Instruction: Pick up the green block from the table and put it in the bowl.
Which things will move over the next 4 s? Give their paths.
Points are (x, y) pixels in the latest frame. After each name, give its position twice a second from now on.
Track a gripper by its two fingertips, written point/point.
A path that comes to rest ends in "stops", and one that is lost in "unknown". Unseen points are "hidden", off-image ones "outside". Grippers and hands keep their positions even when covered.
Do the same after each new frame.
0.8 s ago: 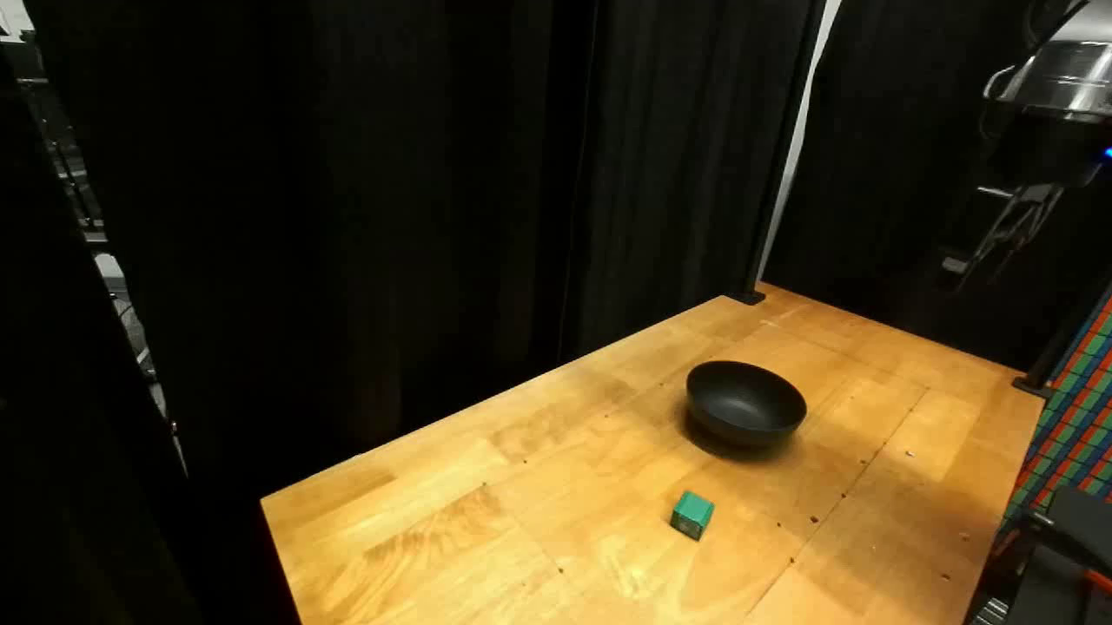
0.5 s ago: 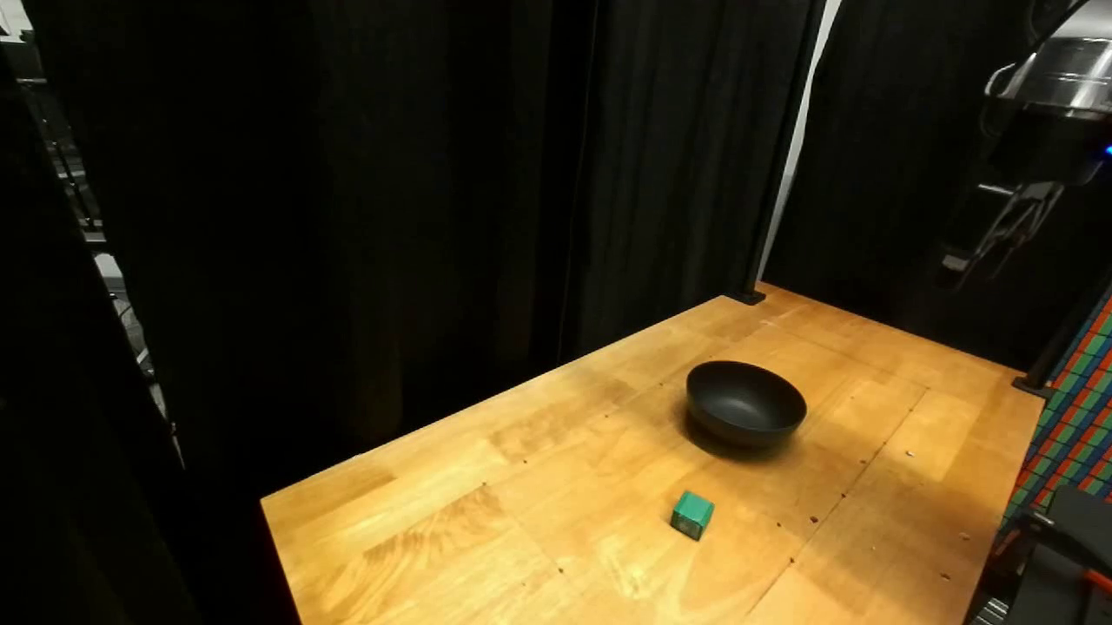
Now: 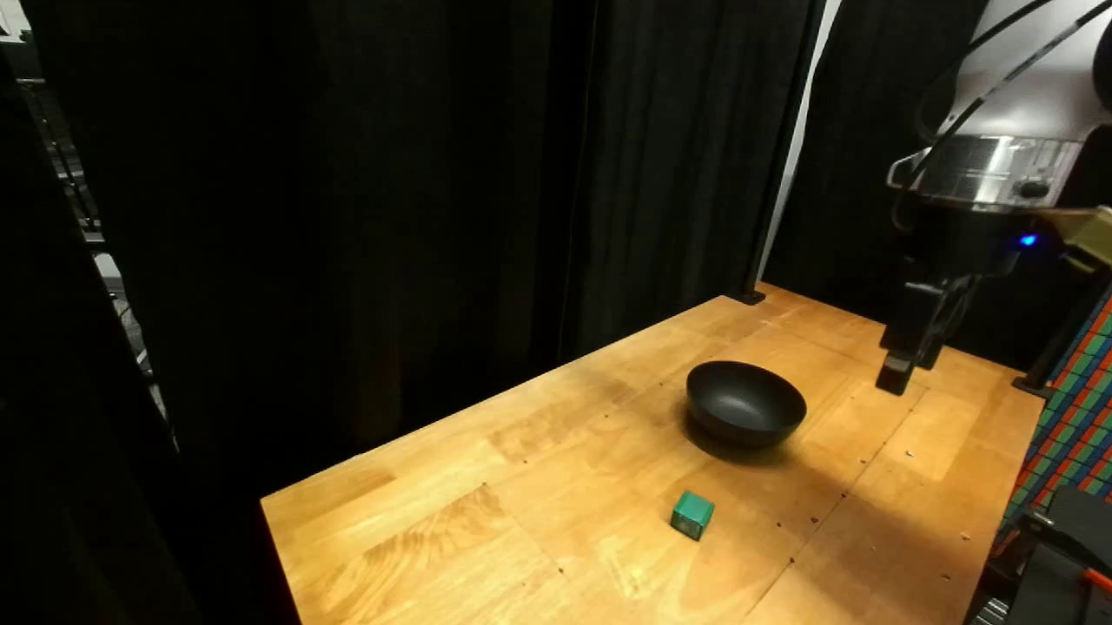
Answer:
green block: (692, 516) hidden hidden (692, 516) (687, 502) (712, 441) (737, 390) (745, 393) (733, 413)
gripper: (916, 367)/(888, 392) (799, 460)/(769, 498) (719, 504)/(692, 550) (691, 490)/(664, 537) (679, 491)/(663, 517) (710, 464)/(695, 486) (735, 358)/(718, 378) (759, 333)/(730, 359) (795, 299)/(749, 329)

